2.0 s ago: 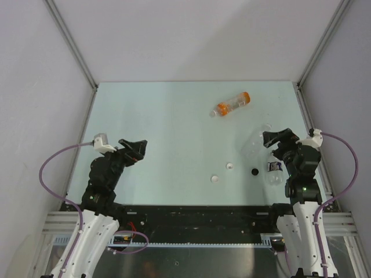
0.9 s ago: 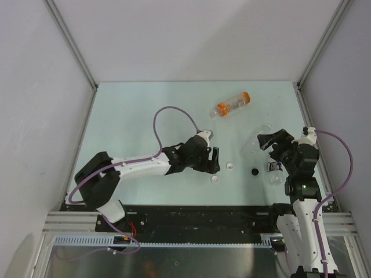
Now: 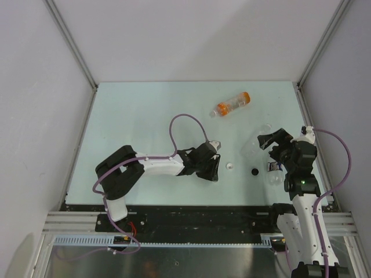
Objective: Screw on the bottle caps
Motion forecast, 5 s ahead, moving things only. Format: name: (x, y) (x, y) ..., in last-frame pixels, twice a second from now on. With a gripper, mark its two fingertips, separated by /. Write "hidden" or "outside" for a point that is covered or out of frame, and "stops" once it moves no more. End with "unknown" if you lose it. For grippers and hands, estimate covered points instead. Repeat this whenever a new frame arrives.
white and blue bottle cap: (214, 179) (215, 178) (212, 163) (199, 153) (192, 152) (193, 153) (193, 152) (207, 138) hidden hidden (207, 166)
robot's left gripper: (212, 177)/(217, 179) (214, 179)/(215, 179) (213, 169)/(213, 169) (192, 147)/(192, 147) (190, 150)/(190, 150) (192, 151)/(192, 151) (191, 148)/(192, 151) (175, 142)/(189, 154) (154, 150)/(173, 149) (151, 151)/(169, 149) (151, 151)/(170, 149)
robot's right gripper: (260, 136)/(273, 146) (258, 137)/(271, 146) (245, 137)/(255, 143) (209, 153)/(208, 152) (196, 155)/(193, 155) (193, 151)/(191, 151) (192, 153)/(191, 153) (205, 139)/(208, 138) (204, 162)/(210, 161) (202, 166)/(212, 165) (219, 137)/(238, 140)

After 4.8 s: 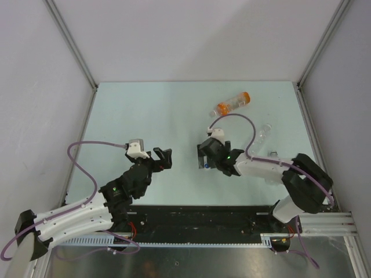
clear unlabelled plastic bottle: (256, 142) (256, 142) (255, 141) (253, 140) (233, 136) (209, 130) (202, 130) (198, 137) (172, 142) (144, 146) (150, 149)
robot's left gripper: (151, 151)/(170, 149) (152, 152)/(171, 150) (153, 153)/(172, 151) (156, 154)/(175, 153) (168, 149)/(187, 153) (189, 138)/(205, 148) (196, 140)/(208, 148) (195, 142)/(203, 148) (167, 151)/(176, 157) (147, 145)/(155, 150) (154, 147)/(163, 154)
robot's right gripper: (203, 160)/(222, 158) (257, 121)/(274, 131) (260, 125)/(275, 136) (257, 127)/(265, 134) (250, 106)/(258, 112) (204, 114)/(213, 113) (199, 118)/(210, 119) (197, 123)/(215, 120) (219, 131)/(239, 130) (205, 160)/(224, 156) (197, 166)/(213, 161)

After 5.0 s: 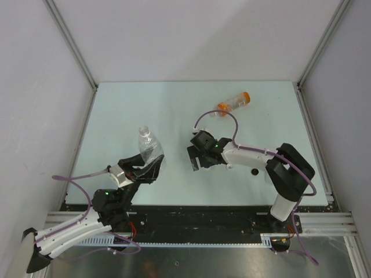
white and blue bottle cap: (207, 166) (207, 166) (207, 166) (207, 166) (215, 154) (215, 154) (210, 160) (207, 163) (207, 164) (206, 166) (204, 170)
clear unlabelled plastic bottle: (151, 149) (151, 149) (154, 151) (159, 154) (179, 166) (189, 171) (190, 172) (189, 174) (189, 174) stops
robot's left gripper: (154, 147)/(163, 154) (154, 148)/(162, 154) (157, 149)/(165, 156) (161, 152)/(169, 159) (179, 164)/(185, 173) (184, 170)/(188, 180) (185, 171)/(189, 181) stops
robot's right gripper: (196, 166)/(213, 161) (200, 168)/(213, 164) (203, 167)/(211, 165) (205, 166)/(211, 164) (213, 144)/(218, 142) (214, 160)/(216, 156) (208, 162)/(210, 158) (206, 164)/(208, 160) (209, 165)/(212, 161) (207, 167)/(209, 163) (205, 170)/(207, 166)

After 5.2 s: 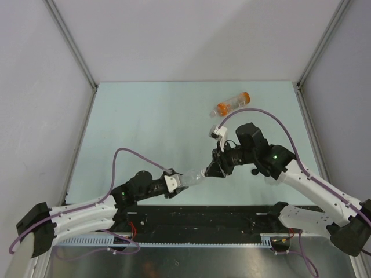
white and blue bottle cap: (204, 173) (201, 168) (198, 161) (198, 156) hidden (206, 146) (204, 157) (197, 165) (198, 170) stops
clear unlabelled plastic bottle: (188, 178) (187, 175) (186, 168) (187, 163) (190, 163) (191, 159) (190, 168) (187, 172) (187, 177) stops
robot's left gripper: (185, 176)/(189, 186) (183, 174)/(187, 184) (179, 168)/(184, 177) (180, 165)/(185, 173) (188, 161)/(193, 170) (190, 156)/(195, 164) (191, 163)/(195, 172) (189, 170)/(192, 180) (190, 173)/(192, 183) stops
robot's right gripper: (205, 174)/(207, 170) (201, 170)/(204, 166) (197, 160)/(201, 158) (197, 154)/(202, 153) (191, 155)/(201, 152) (192, 156)/(206, 148) (205, 164)/(212, 143) (209, 186)/(206, 162) (202, 183)/(198, 162) (199, 180)/(196, 167) (197, 176)/(196, 168)

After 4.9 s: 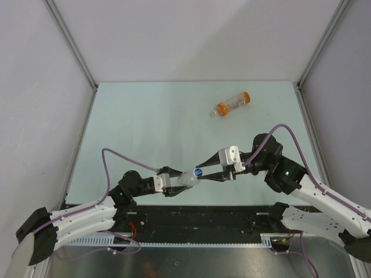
white and blue bottle cap: (198, 172) (194, 154) (191, 136) (190, 135) (188, 146) (191, 161) (194, 166) (194, 165) hidden hidden hidden
clear unlabelled plastic bottle: (187, 178) (183, 164) (181, 148) (180, 147) (180, 156) (181, 168) (184, 172) (183, 172) (179, 159) (176, 144) (177, 141)
robot's left gripper: (190, 174)/(192, 184) (181, 158)/(186, 167) (176, 147)/(183, 154) (175, 143)/(183, 149) (180, 152)/(185, 160) (184, 165)/(187, 174) (186, 170)/(188, 179) (186, 170)/(188, 179) (177, 158)/(182, 166) (169, 149)/(176, 154) (173, 143)/(180, 148)
robot's right gripper: (197, 177)/(196, 168) (190, 153)/(193, 147) (191, 137)/(197, 136) (180, 138)/(198, 136) (190, 159)/(199, 137) (201, 180)/(197, 157) (195, 178)/(192, 159) (192, 171)/(191, 163) (177, 150)/(181, 144) (181, 130)/(187, 131) (175, 127)/(192, 130)

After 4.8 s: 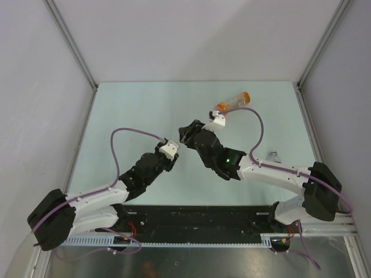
white and blue bottle cap: hidden (183, 123) (192, 143) (194, 166) (195, 169) (194, 169) (184, 140) hidden hidden hidden (193, 166)
clear unlabelled plastic bottle: (177, 142) (178, 139) (186, 155) (188, 173) (188, 174) (187, 175) (178, 153) (180, 144) (181, 144) (185, 158) (188, 171)
robot's left gripper: (170, 148)/(177, 153) (173, 142)/(181, 147) (185, 153)/(189, 162) (192, 172)/(191, 182) (192, 173)/(191, 183) (191, 173)/(191, 183) (178, 155)/(183, 162) (169, 153)/(176, 158) (175, 145)/(183, 150) (184, 150)/(188, 159) (191, 169)/(192, 179)
robot's right gripper: (181, 129)/(190, 132) (174, 130)/(192, 124) (196, 162)/(202, 136) (201, 181)/(198, 157) (194, 178)/(192, 163) (192, 173)/(190, 165) (180, 139)/(184, 135) (184, 132)/(189, 133) (184, 126)/(201, 123) (207, 168)/(209, 141) (205, 179)/(200, 153)

